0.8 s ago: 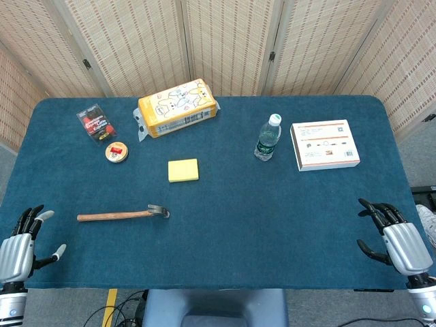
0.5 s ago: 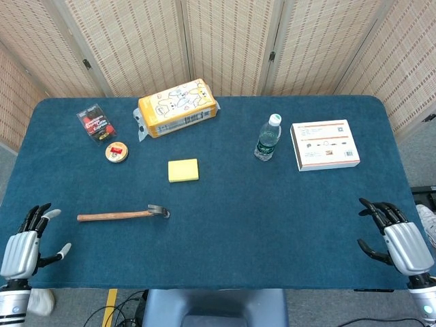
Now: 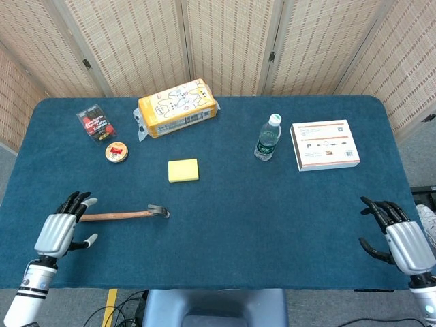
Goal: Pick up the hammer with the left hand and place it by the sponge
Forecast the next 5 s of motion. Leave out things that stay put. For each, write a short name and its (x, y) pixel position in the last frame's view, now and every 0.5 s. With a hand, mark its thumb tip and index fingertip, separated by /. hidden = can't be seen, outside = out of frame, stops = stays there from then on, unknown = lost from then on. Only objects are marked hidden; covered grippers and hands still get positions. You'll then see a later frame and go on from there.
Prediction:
wooden-handled claw hammer: (125, 215) (125, 215) (125, 215) (125, 215) (125, 215) (125, 215) (125, 215) (124, 215) (122, 213) (132, 197) (136, 181)
left robot hand: (96, 236)/(96, 200) (125, 229)/(130, 201) (139, 225)/(144, 203) (141, 223)/(144, 206) (141, 221)/(144, 209) (139, 219)/(143, 210) (140, 218)/(143, 210) (138, 217)/(141, 211) (141, 210)/(141, 200) (150, 193)/(150, 183) (155, 177)/(154, 168)
right robot hand: (360, 238)/(362, 198) (364, 239)/(367, 198) (365, 239)/(368, 198) (364, 238)/(367, 197) (364, 238)/(367, 197) (364, 238)/(367, 198) (365, 238)/(368, 198) (367, 240)/(370, 198) (367, 240)/(371, 199) (368, 241)/(372, 200) (370, 242)/(375, 200)

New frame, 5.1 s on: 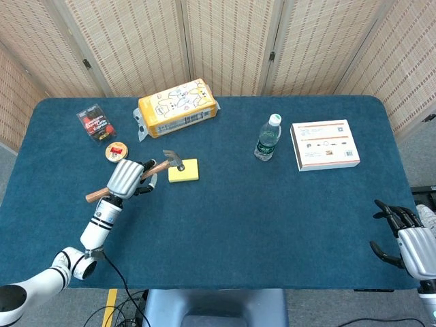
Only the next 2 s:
wooden-handled claw hammer: (136, 178) (144, 178) (141, 176) (141, 189) (141, 194)
left robot hand: (156, 174)/(155, 165) (164, 177)/(166, 168) (162, 174)/(161, 165) (161, 187)/(159, 179) (156, 203)/(154, 177)

